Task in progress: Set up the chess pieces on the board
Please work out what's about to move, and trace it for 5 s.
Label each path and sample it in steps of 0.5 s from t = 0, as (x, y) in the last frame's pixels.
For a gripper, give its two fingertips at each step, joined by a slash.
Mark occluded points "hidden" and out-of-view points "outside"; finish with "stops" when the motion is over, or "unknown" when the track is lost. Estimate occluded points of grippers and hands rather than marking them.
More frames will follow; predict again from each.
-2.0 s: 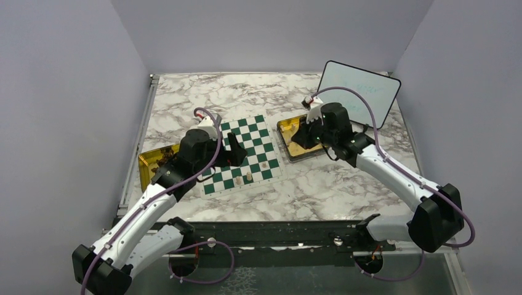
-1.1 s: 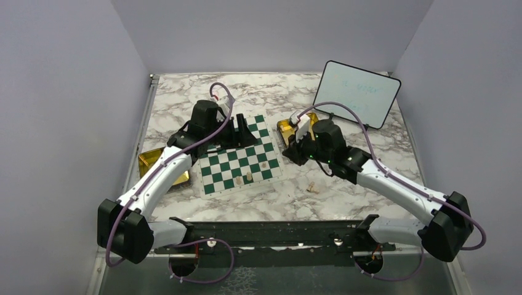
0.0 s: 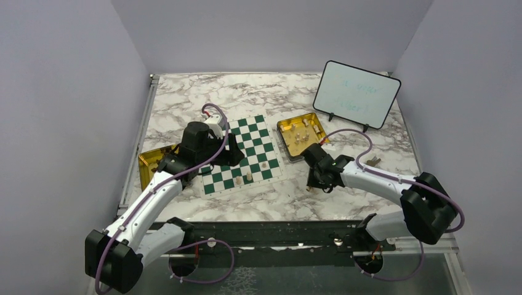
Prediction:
light wooden chess piece: (311, 188) (311, 188) hidden hidden (276, 160) (269, 150) (263, 148) (261, 149) (260, 150) (256, 147) (247, 139)
robot's left gripper: (227, 153)/(244, 155) (227, 152)/(243, 155) (241, 156)/(252, 156) (250, 149)/(261, 153) (258, 140)/(263, 139) (261, 149)/(259, 138) (260, 148)/(257, 138) (260, 148)/(257, 140) (259, 147)/(258, 142) (259, 145)/(259, 145) (245, 132)/(245, 132)
robot's right gripper: (310, 183)/(315, 184) (306, 181)/(309, 181) (286, 165)/(288, 164) (278, 151)/(279, 149) (274, 152)/(274, 150) (269, 146)/(269, 143) (261, 145)/(261, 143) (260, 146)/(260, 144) (259, 148)/(259, 146) (262, 150)/(263, 148) (275, 157)/(276, 155)

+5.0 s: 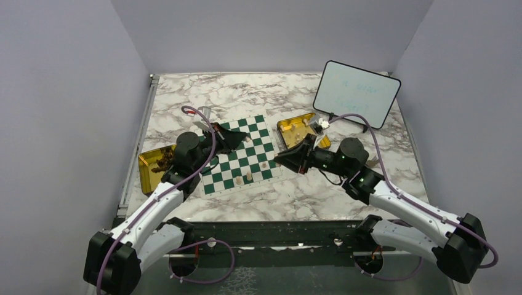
robot's left gripper: (244, 132)/(245, 132) (218, 143)/(219, 143) (218, 162)/(218, 162) (211, 169)/(212, 169) (210, 173)/(213, 171) (212, 174)/(216, 171) (212, 161)/(223, 154) (245, 139)/(258, 142) (261, 144)/(273, 150) (268, 143)/(274, 146) (267, 150)/(269, 152)
robot's right gripper: (275, 157)/(276, 155) (282, 161)/(283, 159) (287, 163)/(288, 161) (287, 164)/(288, 162) (287, 164)/(288, 162) (287, 165)/(288, 163) (285, 165)/(286, 163) (275, 149)/(277, 149) (269, 139)/(270, 140) (268, 138)/(269, 138) (268, 144)/(274, 141)

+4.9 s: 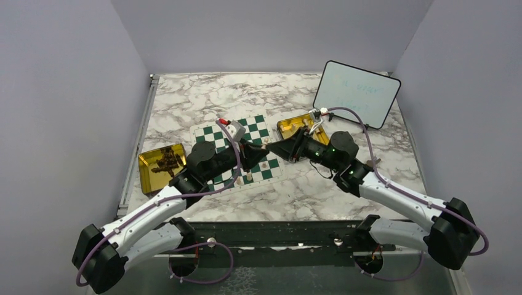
light wooden chess piece: (266, 144) (270, 153) (268, 160) (273, 153) (276, 153) hidden hidden hidden hidden hidden hidden
robot's left gripper: (267, 148)/(269, 150) (271, 157)/(272, 160) (271, 160)/(272, 163) (265, 153)/(273, 168) (238, 137)/(257, 146) (205, 146)/(222, 137) (204, 149)/(221, 141) stops
robot's right gripper: (267, 145)/(271, 144) (273, 143)/(276, 140) (271, 155)/(272, 154) (273, 151)/(274, 151) (281, 148)/(283, 147) (269, 162)/(270, 161) (259, 170)/(260, 169) (258, 170)/(260, 169) (257, 174)/(258, 173) (256, 175)/(258, 173) (252, 174)/(257, 168)

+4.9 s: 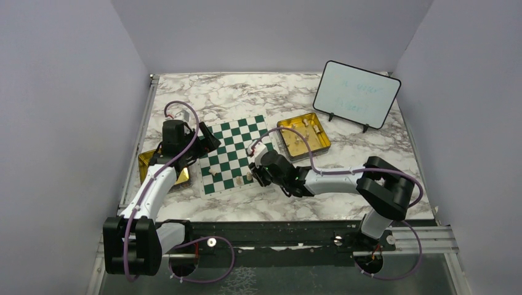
light wooden chess piece: (212, 171) (212, 171) (212, 171) (212, 171) hidden hidden hidden hidden hidden (220, 150) (222, 148)
robot's left gripper: (202, 150)/(219, 142) (199, 149)/(216, 138) (182, 151)/(193, 132) (179, 155)/(189, 135) (179, 155)/(189, 136) (179, 155)/(189, 137) (179, 155)/(189, 137) (180, 155)/(190, 138) (190, 151)/(200, 135) (211, 142)/(216, 135) (216, 146)/(221, 141)
robot's right gripper: (253, 174)/(258, 169) (245, 166)/(251, 161) (222, 164)/(227, 160) (212, 172)/(217, 167) (213, 175)/(216, 171) (213, 177)/(217, 172) (213, 176)/(216, 169) (213, 175)/(214, 172) (215, 165)/(217, 162) (222, 153)/(224, 151) (223, 150)/(225, 147)

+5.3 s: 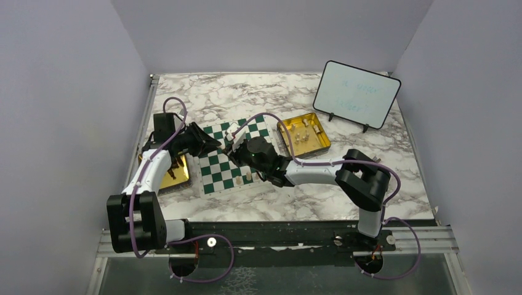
light wooden chess piece: (223, 147) (220, 147) (218, 147) hidden hidden hidden hidden hidden hidden (208, 188) (208, 188)
robot's left gripper: (218, 146)/(221, 143) (219, 146)/(220, 144) (218, 148)/(220, 147) (216, 175)/(218, 174) (205, 182)/(207, 180) (203, 185)/(205, 183) (203, 186)/(205, 184) (204, 187)/(206, 185) (203, 187)/(207, 184) (206, 174)/(214, 168) (211, 150)/(235, 144)
robot's right gripper: (223, 150)/(225, 147) (222, 152)/(227, 147) (233, 162)/(250, 145) (260, 159)/(279, 144) (266, 161)/(286, 146) (267, 160)/(287, 146) (267, 160)/(287, 146) (267, 160)/(287, 146) (267, 160)/(287, 146) (266, 164)/(285, 152) (274, 150)/(297, 144)

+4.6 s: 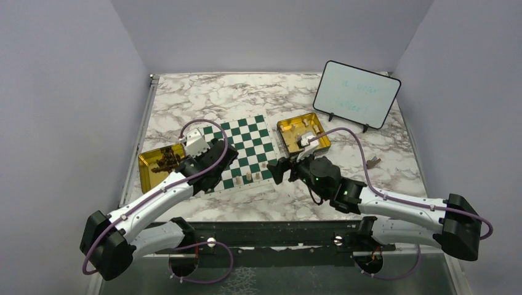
robot's left gripper: (202, 169)/(221, 157) (209, 147)/(232, 141) (217, 143)/(237, 145) (208, 139)/(230, 141) (207, 140)/(230, 142) (207, 141)/(230, 142) (207, 141)/(229, 142) (206, 141)/(229, 142) (179, 144)/(203, 137) (149, 152)/(172, 136) (136, 159)/(157, 138)
robot's right gripper: (268, 163)/(289, 153) (278, 142)/(302, 137) (302, 131)/(315, 130) (305, 132)/(311, 131) (305, 132)/(311, 132) (305, 133)/(309, 133) (308, 133)/(310, 132) (307, 124)/(309, 124) (282, 130)/(285, 130) (240, 154)/(242, 152) (223, 169)/(226, 167)

